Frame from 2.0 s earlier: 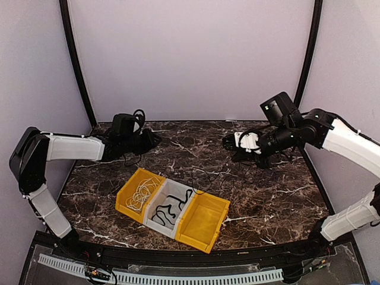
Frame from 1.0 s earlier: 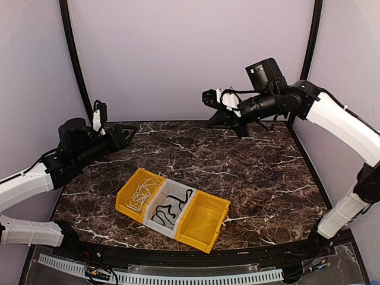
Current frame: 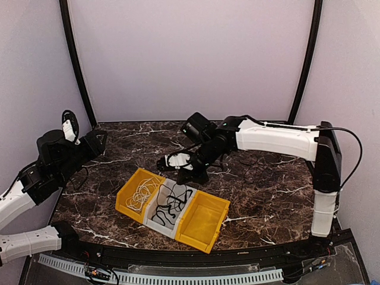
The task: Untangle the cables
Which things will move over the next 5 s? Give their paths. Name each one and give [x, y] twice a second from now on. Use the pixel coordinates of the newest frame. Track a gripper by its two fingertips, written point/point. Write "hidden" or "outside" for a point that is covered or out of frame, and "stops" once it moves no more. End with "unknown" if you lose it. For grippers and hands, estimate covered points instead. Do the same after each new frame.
thin black cable: [174, 195] [172, 203] [171, 206] stops
thin black cable: [252, 170] [252, 170] [252, 170] [252, 170] [252, 170] [248, 165] [236, 160] [228, 162] [229, 141] [242, 97] [249, 107]
robot's left gripper: [96, 139]/[107, 133] [97, 141]/[107, 135] [111, 145]/[122, 141] [140, 148]/[150, 147] [161, 151]/[171, 152] [167, 153]/[177, 155] [196, 142]/[207, 151] [207, 137]/[219, 146] [230, 147]/[234, 148] [237, 154]/[237, 154] [228, 153]/[233, 154]
robot's right gripper: [179, 184]/[179, 184] [174, 202]/[174, 198] [186, 189]/[185, 177] [235, 155]/[239, 147] [246, 165]/[252, 157] [246, 164]/[246, 163] [232, 138]/[232, 138] [225, 142]/[225, 141] [226, 123]/[226, 122] [258, 54]/[258, 53] [259, 76]/[259, 76]

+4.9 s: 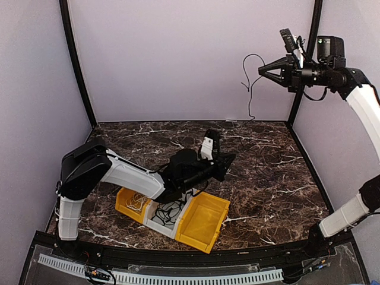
thin black cable: [249, 106] [247, 113] [250, 119] [250, 123] [248, 127] [246, 132] [249, 132] [243, 132] [201, 134] [174, 176] [176, 186]
robot's left gripper: [232, 155]/[235, 156] [227, 136]/[239, 145] [245, 130]/[255, 139] [253, 133]/[255, 135] [235, 130]/[235, 130] [237, 128]/[247, 141] [254, 137]/[258, 144] [245, 144]/[245, 144] [190, 102]/[190, 102] [160, 139]/[161, 140] [159, 162]/[160, 163]
robot's right gripper: [260, 72]/[260, 71] [262, 80]/[262, 80] [261, 84]/[261, 84] [260, 88]/[260, 88] [259, 97]/[259, 97] [259, 97]/[259, 97] [259, 97]/[259, 97] [261, 101]/[261, 100] [228, 121]/[228, 121] [194, 155]/[193, 154] [185, 177]/[185, 177]

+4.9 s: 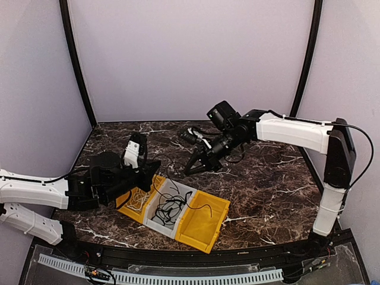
thin black cable: [177, 185] [175, 190] [160, 189] [154, 186] [161, 187] [173, 195] [173, 202] [173, 206] [173, 206] [173, 204] [173, 202]
robot's left gripper: [159, 162]/[160, 162] [156, 168]/[156, 169] [141, 170]/[141, 170] [134, 163]/[134, 164] [156, 168]/[157, 168] [178, 183]/[179, 183] [175, 198]/[175, 198] [179, 201]/[180, 201] [179, 201]/[179, 202] [175, 199]/[181, 201] [163, 189]/[178, 197]
robot's right gripper: [185, 174]/[185, 174] [191, 191]/[190, 185] [224, 166]/[224, 158] [248, 169]/[250, 161] [255, 176]/[258, 168] [258, 171]/[262, 163] stops

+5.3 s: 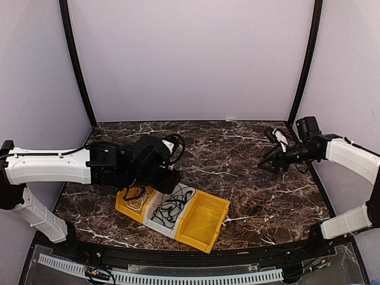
thin dark wavy cable: [263, 173] [263, 173] [263, 173] [264, 169] [265, 162] [262, 149] [257, 150] [253, 158] [248, 163] [241, 159] [239, 157]
thin purple cable: [266, 176] [266, 176] [266, 176] [266, 176] [266, 176] [263, 173] [258, 174] [252, 179] [246, 181] [240, 176] [237, 174]
robot's left gripper: [165, 172]/[180, 179] [187, 152]/[204, 159] [196, 160]/[212, 167] [197, 161]/[213, 168] [200, 160]/[215, 166] [227, 140]/[241, 148] [255, 148]/[265, 158] [260, 149]/[261, 149] [244, 146]/[244, 146] [241, 140]/[241, 140] [242, 141]/[242, 141]
robot's right gripper: [259, 166]/[265, 157] [262, 160]/[269, 154] [265, 161]/[271, 158] [264, 158]/[267, 157] [268, 143]/[268, 143] [265, 126]/[265, 125] [263, 124]/[263, 124] [261, 125]/[262, 124] [261, 157]/[266, 149] [242, 170]/[246, 165] [238, 165]/[240, 163]

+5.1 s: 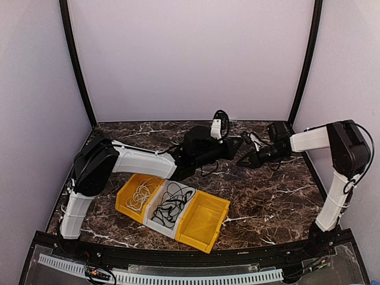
thin dark wavy cable: [239, 157] [229, 114] [215, 50] [208, 116] [202, 174] [200, 205] [202, 216] [203, 218] stops
robot's left gripper: [242, 141]/[242, 141] [241, 113]/[241, 113] [213, 34]/[213, 34] [213, 108]/[213, 108] [213, 154]/[213, 155] [209, 194]/[209, 195] [204, 222]/[205, 223] [202, 218]/[209, 225] [201, 216]/[202, 217] [205, 224]/[205, 225] [204, 228]/[205, 229]
robot's right gripper: [237, 164]/[239, 162] [233, 165]/[235, 164] [243, 162]/[245, 161] [253, 152]/[257, 149] [258, 149]/[264, 144] [259, 152]/[265, 147] [259, 152]/[264, 147] [258, 153]/[263, 148] stops

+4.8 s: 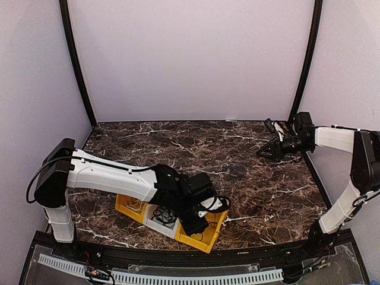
robot's left gripper: [202, 231]/[202, 231] [199, 219]/[203, 226] [192, 219]/[197, 229] [195, 175]/[203, 184] [191, 182]/[198, 188] [201, 194]/[208, 200] [204, 204]/[207, 209] [210, 196]/[216, 203] [204, 202]/[207, 208] [206, 207]/[206, 207] [212, 203]/[216, 212]

